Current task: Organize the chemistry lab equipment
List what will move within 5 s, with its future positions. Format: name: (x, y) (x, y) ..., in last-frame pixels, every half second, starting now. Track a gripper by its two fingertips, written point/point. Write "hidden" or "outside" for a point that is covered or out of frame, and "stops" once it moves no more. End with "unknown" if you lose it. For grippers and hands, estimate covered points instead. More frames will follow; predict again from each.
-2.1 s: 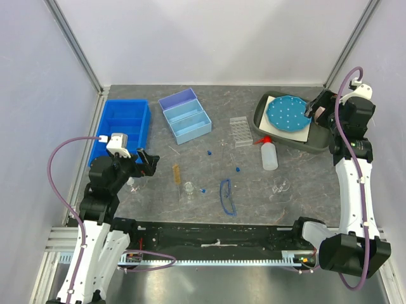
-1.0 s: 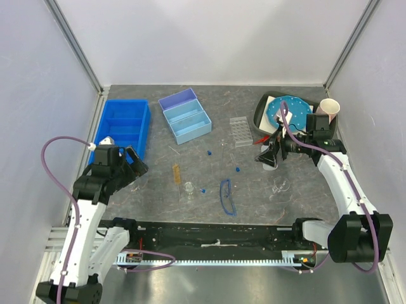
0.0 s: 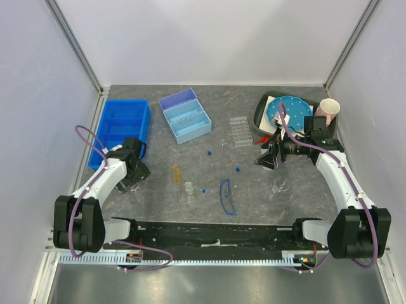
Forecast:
glass flask with white stopper: (134, 186) (134, 186) (140, 182) (157, 172) (141, 125) (124, 114) (126, 110) (130, 111) (132, 112) (132, 111) hidden
robot's left gripper: (125, 191)/(142, 179) (126, 190)/(141, 179) (134, 188)/(150, 177) (150, 174)/(167, 167) (132, 127)/(149, 119) (118, 119)/(132, 110) (119, 113)/(133, 105) (125, 117)/(139, 110) (126, 117)/(142, 111) (116, 104)/(135, 96) (133, 132)/(150, 126)

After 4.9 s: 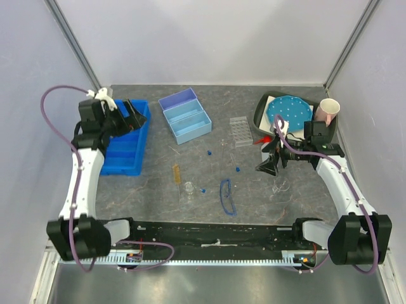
robot's left gripper: (128, 126)/(146, 119) (153, 157)/(168, 156) (171, 179)/(187, 179) (179, 186)/(198, 189) (182, 186)/(200, 190) (183, 190)/(197, 193) (184, 189)/(198, 193) (186, 190)/(197, 192) (185, 188)/(196, 191) (162, 156)/(173, 155) (135, 132)/(146, 129)
robot's right gripper: (256, 167)/(262, 151) (256, 165)/(263, 149) (260, 164)/(269, 150) stops

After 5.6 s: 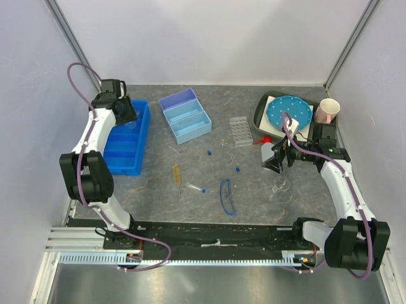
robot's left gripper: (124, 123)/(134, 119) (125, 125)/(135, 121) (125, 127)/(138, 123) (121, 120)/(135, 115) (124, 123)/(144, 120) (150, 149)/(164, 153) (151, 152)/(166, 156) (152, 153)/(166, 157) (151, 153)/(165, 156) (149, 155)/(164, 154) (175, 167)/(187, 164)
robot's right gripper: (262, 164)/(271, 149) (262, 165)/(271, 150) (262, 165)/(271, 151) (262, 165)/(271, 151) (271, 149)/(284, 135) (277, 170)/(290, 157) (281, 175)/(294, 164) (284, 181)/(290, 175) (285, 181)/(286, 180) (283, 182)/(283, 182) (283, 179)/(283, 179)

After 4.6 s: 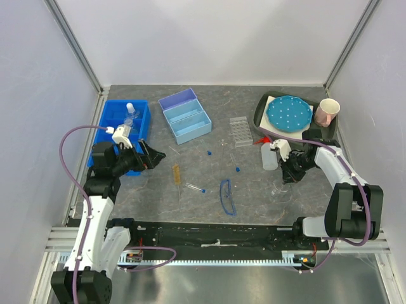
clear glass beaker: (280, 187) (276, 179) (268, 166) (266, 165) (263, 165) (255, 167) (234, 168) (185, 155) (133, 132) (123, 133) (124, 136)
robot's left gripper: (149, 156)/(164, 154) (190, 173)/(203, 169) (242, 169)/(260, 160) (251, 170)/(263, 164) (252, 168)/(256, 166) (251, 168)/(251, 168) (231, 171)/(231, 171) (183, 155)/(183, 155) (128, 134)/(128, 134) (123, 139)/(123, 139) (122, 137)/(122, 137)
robot's right gripper: (283, 182)/(283, 182) (281, 172)/(281, 172) (272, 157)/(272, 157) (268, 156)/(268, 156) (263, 159)/(263, 159) (259, 159)/(259, 159) (252, 172)/(258, 160) (259, 170)/(269, 154) stops

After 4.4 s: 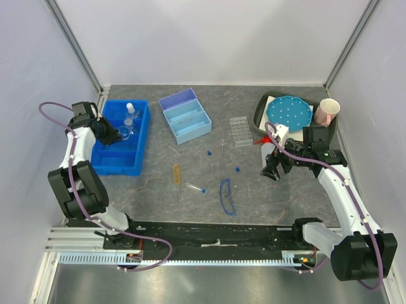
robot's left gripper: (122, 138)/(122, 138) (122, 137)/(122, 137) (122, 140)/(122, 140) (119, 141)/(123, 137) (114, 133)/(124, 124) (133, 145)/(147, 137) (142, 154)/(155, 151) (143, 154)/(156, 151) (154, 160)/(164, 157) (170, 169)/(181, 170) (163, 147)/(177, 148)
robot's right gripper: (261, 172)/(271, 157) (261, 172)/(271, 156) (261, 172)/(272, 157) (261, 172)/(272, 157) (261, 172)/(272, 156) (257, 171)/(265, 156) (237, 167)/(244, 153) (226, 163)/(235, 150) (225, 163)/(234, 149) (254, 145)/(270, 133) (267, 145)/(286, 139)

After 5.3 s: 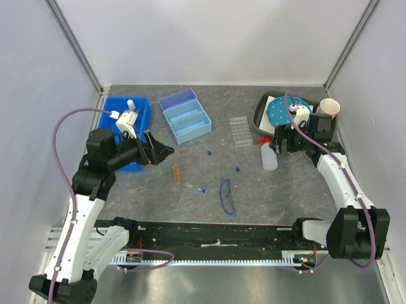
wash bottle with red cap: (268, 153) (268, 153) (268, 153) (270, 153) (267, 145) (261, 144) (253, 146) (250, 147) (238, 147) (176, 140) (143, 143)
robot's left gripper: (158, 147)/(173, 149) (158, 159)/(172, 161) (161, 164)/(174, 165) (168, 165)/(178, 164) (177, 163)/(184, 162) (215, 158)/(225, 159) (242, 143)/(254, 145) (248, 139)/(257, 141) (236, 140)/(244, 142) (163, 136)/(172, 132) (123, 148)/(128, 139)
robot's right gripper: (270, 145)/(289, 140) (269, 147)/(286, 144) (264, 157)/(281, 157) (265, 159)/(276, 160) (265, 151)/(274, 151) (252, 155)/(256, 153) (249, 155)/(253, 152) (249, 155)/(252, 152) (249, 162)/(254, 153) (253, 164)/(262, 152) (255, 164)/(265, 152)

